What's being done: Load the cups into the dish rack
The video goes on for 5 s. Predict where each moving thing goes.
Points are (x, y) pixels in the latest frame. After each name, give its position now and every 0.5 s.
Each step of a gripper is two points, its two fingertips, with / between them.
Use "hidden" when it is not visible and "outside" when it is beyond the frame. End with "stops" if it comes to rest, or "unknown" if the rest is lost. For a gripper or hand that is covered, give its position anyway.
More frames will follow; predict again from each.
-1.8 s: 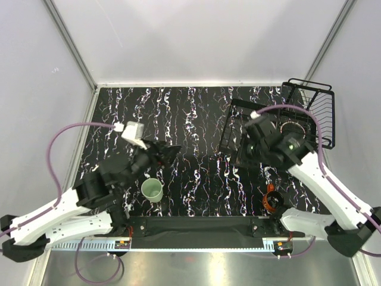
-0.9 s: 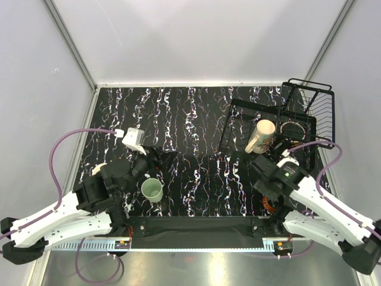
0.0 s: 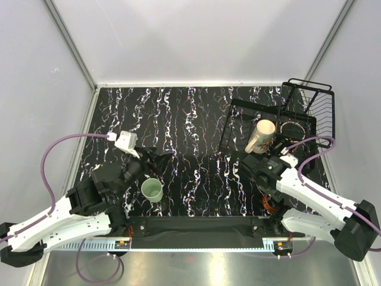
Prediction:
orange patterned mug: (273, 200) (273, 200) (272, 200) (270, 200) (265, 198) (257, 193) (238, 186) (219, 158) (219, 143) (230, 138) (230, 141)
robot's left gripper: (156, 148)/(172, 153) (157, 149)/(172, 154) (156, 149)/(172, 154) (156, 149)/(172, 155) (158, 151)/(173, 156) (162, 150)/(177, 156) (176, 151)/(190, 157) (173, 153)/(184, 155) (204, 164)/(210, 159) (215, 161)/(215, 152) (220, 162)/(219, 153)
robot's right gripper: (261, 180)/(277, 193) (260, 181)/(272, 192) (261, 185)/(270, 194) (262, 188)/(267, 194) (261, 190)/(261, 190) (250, 186)/(251, 187) (232, 183)/(232, 183) (214, 158)/(215, 158) (214, 148)/(215, 147) (227, 146)/(227, 145) (224, 152)/(225, 151)

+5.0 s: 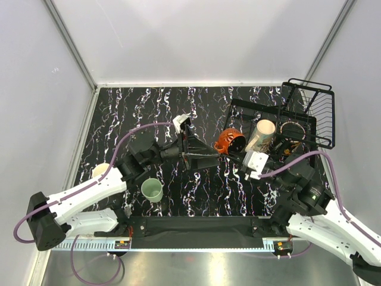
orange patterned mug: (230, 141) (233, 144) (233, 146) (234, 148) (236, 149) (235, 147) (224, 130) (227, 121) (241, 116) (251, 119) (253, 124)
robot's left gripper: (220, 162)/(219, 153) (223, 164)/(222, 154) (227, 162)/(226, 155) (229, 161)/(229, 158) (230, 163)/(230, 161) (231, 162)/(231, 160) (220, 146)/(222, 146) (220, 136)/(222, 136) (235, 126)/(237, 127) (243, 125)/(245, 126) (247, 131)/(249, 132)
robot's right gripper: (224, 152)/(225, 151) (226, 155)/(227, 154) (226, 159)/(227, 158) (228, 160)/(228, 159) (229, 162)/(230, 160) (232, 162)/(236, 152) (250, 145)/(267, 133) (254, 112)/(279, 110) (258, 105)/(284, 107) stops

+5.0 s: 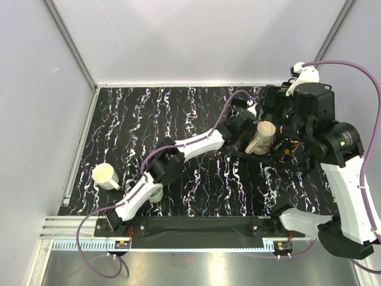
robot's left gripper: (248, 132)/(250, 133) (248, 135)/(250, 136) (246, 134)/(249, 135) (242, 136)/(248, 139) (237, 130)/(244, 134) (214, 133)/(223, 136) (148, 140)/(161, 138) (120, 168)/(135, 162) (105, 168)/(120, 160) (99, 170)/(110, 162) (105, 171)/(115, 163)
robot's right gripper: (258, 106)/(284, 108) (256, 107)/(281, 108) (254, 108)/(279, 108) (253, 108)/(278, 109) (248, 114)/(272, 115) (246, 119)/(270, 123) (227, 133)/(250, 134) (205, 149)/(227, 147) (207, 152)/(228, 149) stops

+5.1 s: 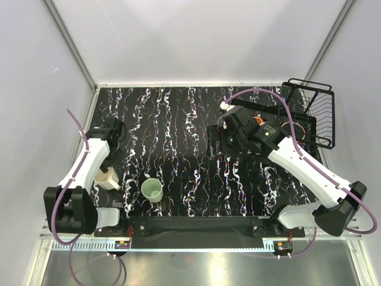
plain cream mug: (105, 176) (107, 178) (122, 148) (169, 132) (185, 130) (191, 126) (198, 125) (231, 111) (241, 103) (241, 104) (242, 106)
robot's left gripper: (106, 171)/(116, 164) (112, 174)/(113, 173) (129, 138)/(130, 137) (173, 127)/(173, 127) (188, 128)/(188, 128) (190, 125)/(190, 125) (171, 137)/(180, 136) (142, 147)/(157, 144) (142, 150)/(157, 149) (148, 153)/(164, 154) (156, 155)/(171, 157)
robot's right gripper: (208, 153)/(229, 150) (207, 156)/(228, 154) (202, 158)/(221, 156) (187, 152)/(197, 150) (179, 144)/(183, 144) (184, 143)/(185, 143) (191, 143)/(193, 143) (228, 124)/(230, 125) (238, 117)/(241, 118) (238, 119)/(240, 120) (239, 122)/(241, 122)

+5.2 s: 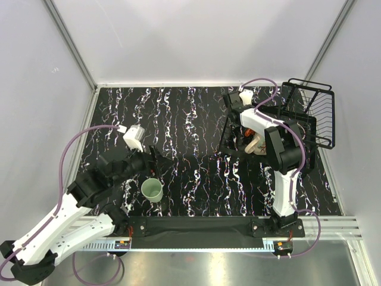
light green cup: (152, 190) (152, 190) (152, 190) (152, 190) (152, 190) (152, 190) (150, 190) (171, 157) (189, 140) (198, 144) (199, 146)
robot's left gripper: (159, 159)/(174, 162) (160, 166)/(174, 168) (158, 169)/(172, 169) (157, 177)/(170, 174) (153, 185)/(164, 179) (151, 190)/(162, 183) (158, 185)/(158, 185) (176, 155)/(176, 155) (183, 145)/(183, 145) (189, 151)/(189, 151) (189, 151)/(189, 151)
robot's right gripper: (239, 121)/(241, 122) (235, 119)/(246, 122) (234, 117)/(247, 121) (216, 125)/(232, 127) (220, 134)/(235, 137) (217, 142)/(231, 144) (215, 145)/(230, 146) (205, 148)/(221, 145) (209, 152)/(217, 139) (205, 155)/(207, 140) (204, 154)/(205, 142)

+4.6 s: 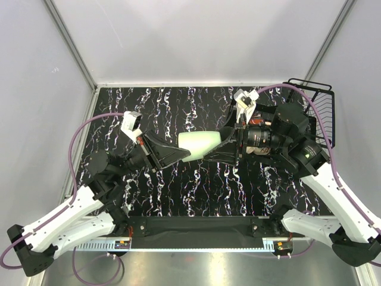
light green cup: (199, 145) (199, 146) (200, 148) (199, 148) (217, 138) (234, 129) stops
robot's left gripper: (189, 151)/(189, 151) (189, 152)/(189, 152) (190, 153)/(190, 153) (193, 151)/(190, 157) (168, 153)/(180, 152) (158, 158)/(173, 157) (158, 158)/(173, 159) (159, 159)/(175, 160) (160, 160)/(175, 161) (162, 161)/(177, 161) (170, 169)/(181, 168)
robot's right gripper: (204, 156)/(206, 140) (203, 154)/(205, 142) (201, 152)/(203, 139) (200, 152)/(202, 142) (209, 124)/(224, 123) (230, 125)/(246, 124) (229, 127)/(244, 126) (227, 129)/(242, 129) (226, 131)/(245, 130) (221, 122)/(243, 121) (227, 151)/(246, 153)

